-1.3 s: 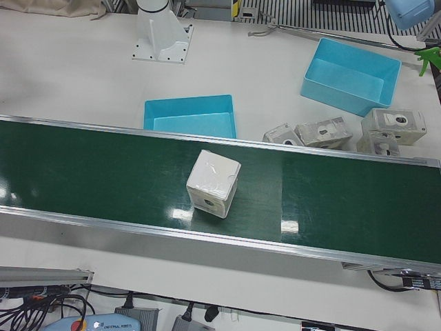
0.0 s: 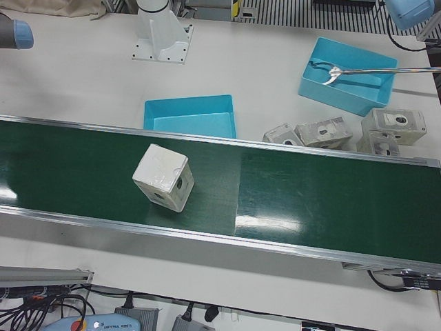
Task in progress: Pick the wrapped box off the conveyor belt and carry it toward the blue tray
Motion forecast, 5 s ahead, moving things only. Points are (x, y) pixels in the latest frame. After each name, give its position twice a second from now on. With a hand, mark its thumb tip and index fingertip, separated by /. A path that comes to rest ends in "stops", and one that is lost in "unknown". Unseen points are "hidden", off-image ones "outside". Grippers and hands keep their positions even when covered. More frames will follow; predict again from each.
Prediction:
white wrapped box: (163, 178) (153, 177) (130, 174) (114, 172) (100, 170) (86, 168) (71, 167) (57, 165) (42, 163) (42, 141) (45, 117)
blue plastic tray: (348, 76) (279, 71) (205, 74) (187, 74) stops
metal reacher with green handle: (403, 70) (356, 68) (299, 80) (301, 78) (322, 72) (342, 67) stops
oblong grey printed box: (324, 134) (324, 134) (324, 134) (324, 134) (324, 134) (324, 134) (324, 134) (324, 134) (324, 134) (354, 140) (387, 147)
left robot hand: outside outside outside outside outside (19, 112)/(0, 186) (22, 114)/(1, 186) (28, 117)/(6, 188) (37, 122)/(19, 196) (42, 106)/(33, 173) (46, 87)/(48, 147)
human hand on the right: outside outside (370, 86)/(366, 84) (388, 89)/(382, 82) (410, 92)/(402, 80) (433, 96)/(423, 78) outside outside (408, 154)/(396, 149) (378, 151)/(367, 145) (343, 147)/(335, 141)

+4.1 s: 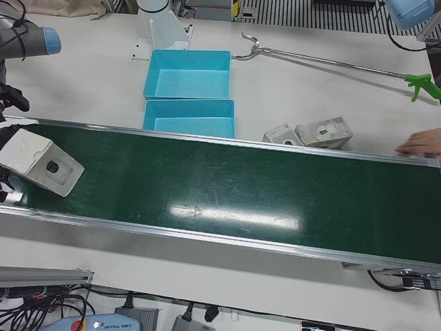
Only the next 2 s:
white wrapped box: (40, 163) (42, 138) (45, 114) (56, 92) (111, 82)
small grey printed box: (283, 137) (281, 138) (279, 138) (286, 135) (338, 113)
oblong grey printed box: (324, 134) (358, 141) (391, 148) (419, 154) (418, 154)
left robot hand: (38, 122)/(20, 197) (42, 104)/(35, 170) (46, 85)/(50, 144) (58, 68)/(71, 120) (111, 61)/(121, 108)
human hand on the right: (408, 154)/(396, 149) (374, 150)/(363, 145) (340, 146)/(331, 140) (311, 142)/(305, 133) (314, 130)/(307, 112)

